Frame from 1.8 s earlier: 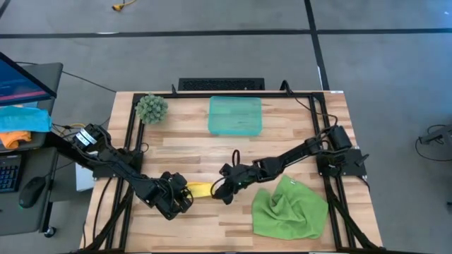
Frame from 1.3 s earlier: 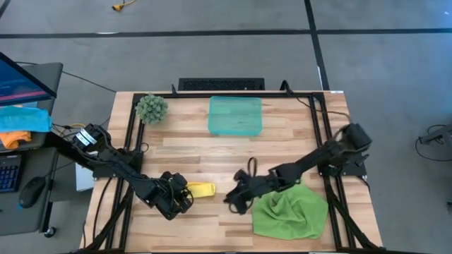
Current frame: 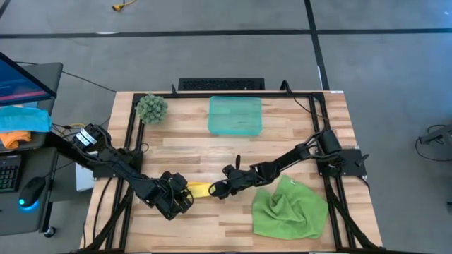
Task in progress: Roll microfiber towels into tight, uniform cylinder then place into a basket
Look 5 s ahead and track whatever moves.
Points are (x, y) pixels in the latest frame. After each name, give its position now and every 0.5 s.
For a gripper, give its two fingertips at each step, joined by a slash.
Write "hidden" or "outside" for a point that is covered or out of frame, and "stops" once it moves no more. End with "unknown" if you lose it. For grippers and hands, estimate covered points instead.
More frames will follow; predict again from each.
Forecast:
robot's left gripper: (184, 188)/(187, 192) (184, 188)/(187, 192) (187, 188)/(191, 192) (191, 186)/(194, 190) (193, 187)/(196, 191) (193, 187)/(196, 191) (192, 184)/(197, 190) (189, 182)/(193, 190) (183, 183)/(188, 190) (189, 189)/(193, 196) (190, 188)/(195, 194)

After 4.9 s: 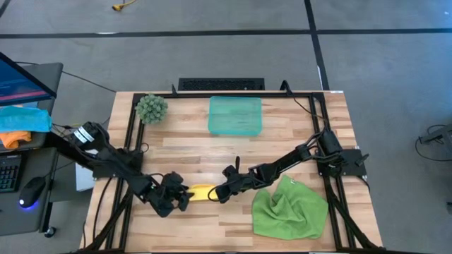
rolled yellow towel: (203, 192) (204, 192) (205, 190) (207, 183) (210, 162) (213, 137) (217, 117) (225, 109) (230, 107) (232, 110) (232, 111)
robot's left gripper: (189, 188)/(194, 194) (195, 191)/(197, 193) (196, 191)/(196, 192) (199, 183)/(200, 183) (204, 162)/(205, 162) (208, 134)/(209, 135) (208, 111)/(208, 112) (218, 106)/(219, 107) (223, 107)/(223, 107) stops
robot's right gripper: (219, 190)/(219, 190) (219, 190)/(219, 190) (217, 188)/(217, 187) (215, 181)/(215, 181) (218, 160)/(219, 160) (220, 141)/(220, 140) (225, 118)/(226, 118) (232, 112)/(232, 112) (244, 107)/(244, 106) (244, 112)/(244, 112) (245, 112)/(245, 112)

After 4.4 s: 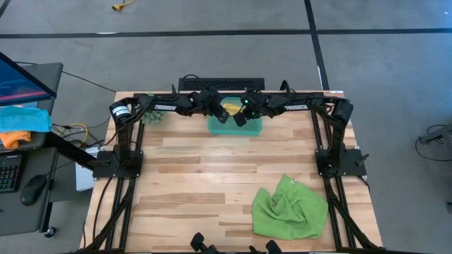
robot's left gripper: (224, 109)/(224, 109) (222, 108)/(224, 110) (219, 102)/(223, 106) (211, 97)/(215, 101) (209, 101)/(213, 106) (214, 125)/(217, 131) (223, 154)/(224, 161) (223, 171)/(224, 179) stops
robot's right gripper: (244, 113)/(244, 112) (244, 112)/(245, 112) (244, 112)/(245, 112) (242, 113)/(247, 110) (246, 112)/(252, 108) (258, 126)/(263, 120) (261, 155)/(265, 149) (261, 183)/(264, 177) (265, 195)/(269, 190) (267, 200)/(271, 195) (270, 201)/(271, 200)

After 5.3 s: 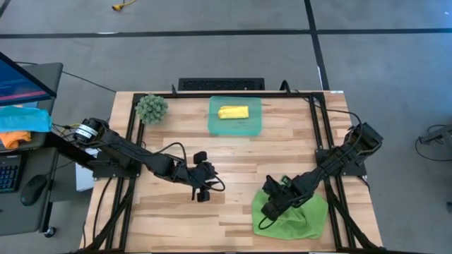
green microfiber towel: (289, 211) (287, 210) (285, 210) (284, 209) (282, 208) (281, 208) (277, 207) (263, 203) (248, 194) (245, 190) (245, 190)
robot's left gripper: (219, 174)/(219, 181) (218, 174)/(219, 181) (220, 172)/(221, 183) (236, 181)/(236, 193) (242, 189)/(242, 200) (242, 193)/(242, 199) (236, 196)/(236, 196) (219, 189)/(219, 189) (207, 172)/(207, 172) (206, 165)/(206, 165) (208, 164)/(208, 164)
robot's right gripper: (269, 200)/(269, 200) (261, 199)/(261, 199) (256, 194)/(256, 194) (254, 194)/(254, 194) (251, 193)/(251, 193) (250, 193)/(250, 193) (246, 194)/(247, 192) (248, 187)/(250, 182) (265, 174)/(267, 169) (282, 167)/(285, 164) (277, 167)/(280, 166)

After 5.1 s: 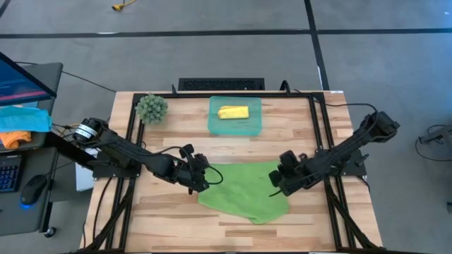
green microfiber towel: (245, 190) (245, 190) (244, 190) (242, 189) (240, 186) (235, 175) (228, 169) (226, 178) (227, 203) (221, 213) (220, 205)
robot's left gripper: (208, 164)/(208, 164) (208, 164)/(208, 164) (208, 165)/(208, 165) (208, 161)/(208, 161) (206, 162)/(206, 162) (197, 155)/(197, 155) (184, 151)/(184, 151) (180, 170)/(180, 170) (178, 207)/(178, 207) (173, 208)/(173, 208) (174, 164)/(174, 164)
robot's right gripper: (277, 166)/(280, 165) (274, 163)/(281, 160) (270, 165)/(277, 161) (271, 167)/(272, 166) (265, 174)/(265, 174) (263, 169)/(263, 169) (267, 165)/(267, 165) (270, 173)/(270, 173) (276, 197)/(276, 197) (272, 196)/(272, 196) (264, 170)/(264, 170)

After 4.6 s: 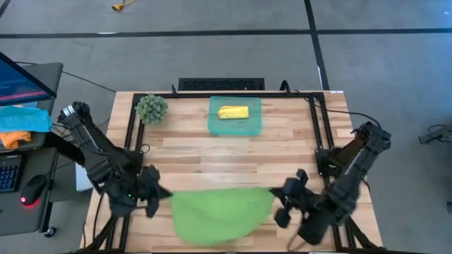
green microfiber towel: (220, 214) (220, 203) (221, 192) (221, 186) (220, 189) (219, 192) (217, 190) (217, 187) (216, 165) (217, 163) (219, 185)
robot's left gripper: (173, 195)/(173, 195) (175, 163)/(175, 163) (177, 163)/(177, 163) (176, 178)/(176, 178) (174, 187)/(174, 187) (183, 172)/(183, 172) (184, 159)/(184, 159) (184, 165)/(184, 165) (176, 141)/(176, 141) (177, 159)/(177, 159) (174, 195)/(174, 195)
robot's right gripper: (270, 191)/(270, 191) (264, 168)/(264, 168) (261, 171)/(261, 171) (260, 198)/(260, 198) (257, 220)/(257, 220) (256, 193)/(256, 193) (256, 175)/(256, 175) (254, 184)/(254, 184) (257, 156)/(257, 156) (256, 161)/(256, 161) (259, 196)/(259, 196)

